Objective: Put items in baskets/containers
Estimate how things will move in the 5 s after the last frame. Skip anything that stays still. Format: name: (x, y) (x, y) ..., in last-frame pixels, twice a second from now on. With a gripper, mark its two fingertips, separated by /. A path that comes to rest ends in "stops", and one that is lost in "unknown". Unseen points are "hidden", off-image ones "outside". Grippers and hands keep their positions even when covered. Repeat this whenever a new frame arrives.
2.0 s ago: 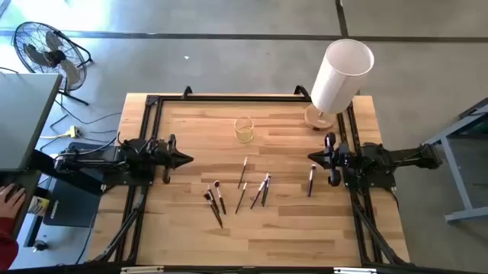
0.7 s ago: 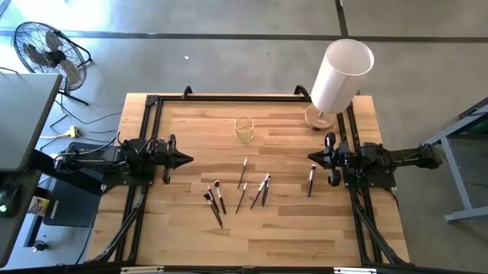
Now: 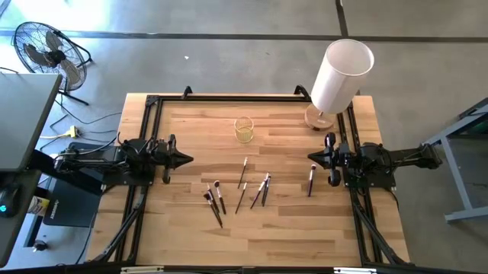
black makeup brush with round head: (220, 197) (220, 197) (220, 197) (220, 197) (220, 197) (220, 197) (221, 197) (222, 195) (236, 168) (261, 127) (262, 111)
robot's left gripper: (194, 160)/(194, 161) (194, 154)/(194, 155) (201, 135)/(201, 135) (214, 137)/(214, 137) (213, 174)/(216, 174) (216, 179)/(224, 179) (214, 184)/(222, 184) (220, 182)/(221, 182) (235, 156)/(235, 156) (274, 104)/(274, 104) (269, 102)/(269, 102)

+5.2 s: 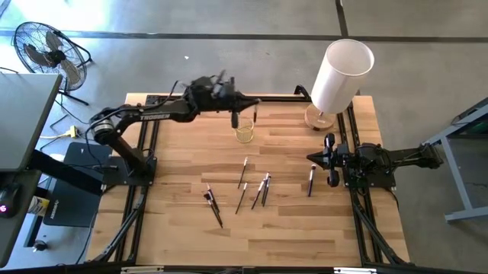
black makeup brush with round head: (255, 111) (245, 114) (243, 128) (245, 131) (245, 132) (245, 132) (245, 132) (245, 132) (245, 132) (245, 132) hidden
thick makeup brush with silver ferrule: (311, 180) (311, 180) (311, 180) (311, 180) (311, 180) (311, 180) (311, 180) (311, 180) (311, 180) (280, 152) (255, 125)
robot's left gripper: (257, 100)/(257, 100) (247, 105)/(247, 105) (247, 107)/(248, 112) (253, 102)/(256, 110) (246, 153)/(246, 153) (218, 163)/(218, 163) (196, 155)/(196, 155) (194, 155)/(194, 155) (194, 153)/(194, 153) (193, 146)/(193, 146) (195, 142)/(199, 147)
robot's right gripper: (307, 158)/(307, 157) (307, 158)/(307, 157) (307, 157)/(307, 157) (307, 157)/(307, 157) (307, 157)/(307, 157) (307, 141)/(307, 141) (308, 143)/(309, 143) (315, 163)/(320, 164) (313, 169)/(318, 170) (280, 134)/(280, 134) (251, 99)/(251, 99)

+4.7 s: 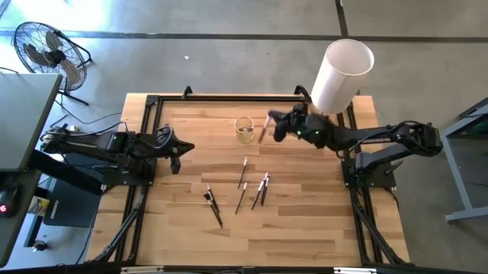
thick makeup brush with silver ferrule: (265, 128) (248, 123) (241, 125) stops
slim makeup brush with brown tip: (213, 199) (213, 199) (213, 199) (213, 199) (213, 199) (213, 199) (214, 197) (214, 187) (227, 170) (238, 144) (243, 118)
robot's left gripper: (194, 145)/(195, 146) (196, 143)/(201, 150) (198, 148)/(202, 154) (200, 149)/(206, 154) (199, 175)/(207, 174) (202, 184)/(210, 182) (202, 181)/(204, 181) (206, 176)/(206, 176) (226, 157)/(226, 157) (236, 130)/(236, 130) (250, 97)/(250, 97)
robot's right gripper: (269, 111)/(270, 111) (239, 99)/(239, 99) (238, 113)/(240, 111) (259, 117)/(262, 113) (292, 144)/(293, 141) (298, 153)/(299, 150) (298, 154)/(299, 150) (298, 156)/(299, 153) (298, 156)/(299, 152) (298, 153)/(299, 150) (297, 145)/(299, 143)

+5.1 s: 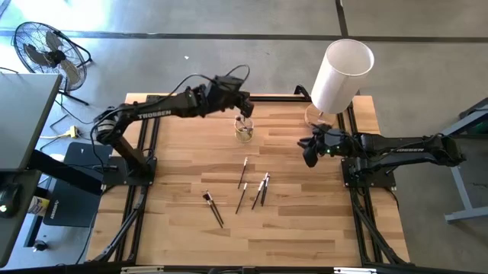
slim makeup brush with brown tip: (244, 113) (245, 118) (242, 126) hidden (242, 128) stops
robot's left gripper: (249, 94)/(249, 94) (249, 101)/(249, 101) (248, 108)/(250, 111) (247, 141)/(248, 141) (228, 176)/(228, 177) (205, 172)/(205, 172) (198, 175)/(198, 175) stops
robot's right gripper: (297, 143)/(299, 141) (299, 138)/(301, 136) (298, 142)/(300, 139) (295, 152)/(296, 150) (289, 157)/(289, 157) (273, 166)/(273, 166) (268, 170)/(271, 169) (267, 173)/(270, 172) (267, 174)/(270, 174) (267, 178)/(270, 178) (267, 180)/(270, 180)

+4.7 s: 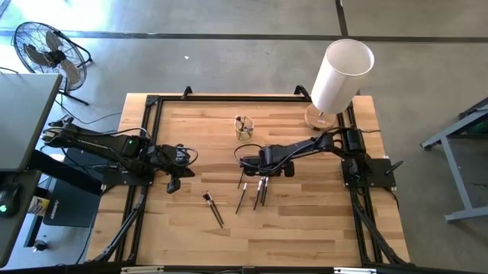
slim black makeup brush: (265, 191) (265, 197) (265, 203) (265, 209) (265, 209) (265, 209) (274, 191) (271, 150) (257, 123) (248, 120) (247, 128)
robot's left gripper: (195, 176)/(195, 176) (195, 176)/(195, 176) (195, 176)/(195, 176) (195, 176)/(195, 176) (195, 176)/(195, 176) (195, 176)/(195, 176) (195, 176)/(195, 176) (203, 163)/(203, 163) (201, 144)/(203, 145) (206, 154)/(212, 157) (207, 159)/(215, 163)
robot's right gripper: (267, 179)/(270, 179) (267, 181)/(270, 181) (268, 185)/(271, 185) (266, 189)/(269, 189) (265, 193)/(268, 193) (266, 195)/(268, 194) (274, 180)/(274, 180) (272, 140)/(272, 140) (257, 100)/(257, 100) (247, 112)/(247, 111) (255, 119)/(256, 114)

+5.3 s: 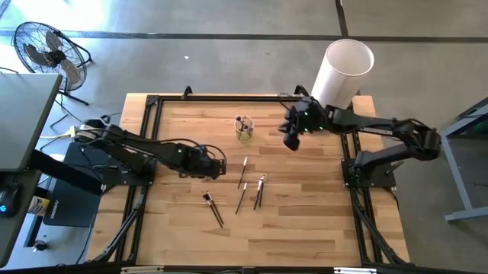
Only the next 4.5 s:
makeup brush with wide black head: (213, 211) (213, 211) (213, 211) (211, 212) hidden (260, 144) (261, 112) (239, 112) (240, 119) (242, 125)
thin makeup brush with small tip: (215, 207) (215, 207) (217, 207) (223, 206) (229, 205) (233, 204) stops
robot's left gripper: (208, 172)/(217, 172) (201, 199)/(210, 195) (201, 203)/(210, 199) (203, 199)/(204, 198) (213, 173)/(214, 173) (275, 127)/(275, 127) (265, 102)/(265, 103) (240, 104)/(240, 105) (242, 110)/(243, 114) (249, 107)/(249, 117)
robot's right gripper: (277, 131)/(278, 129) (289, 152)/(289, 152) (290, 157)/(290, 157) (290, 158)/(290, 158) (290, 158)/(290, 158) (288, 156)/(288, 156) (281, 141)/(282, 140) (280, 132)/(280, 132) stops

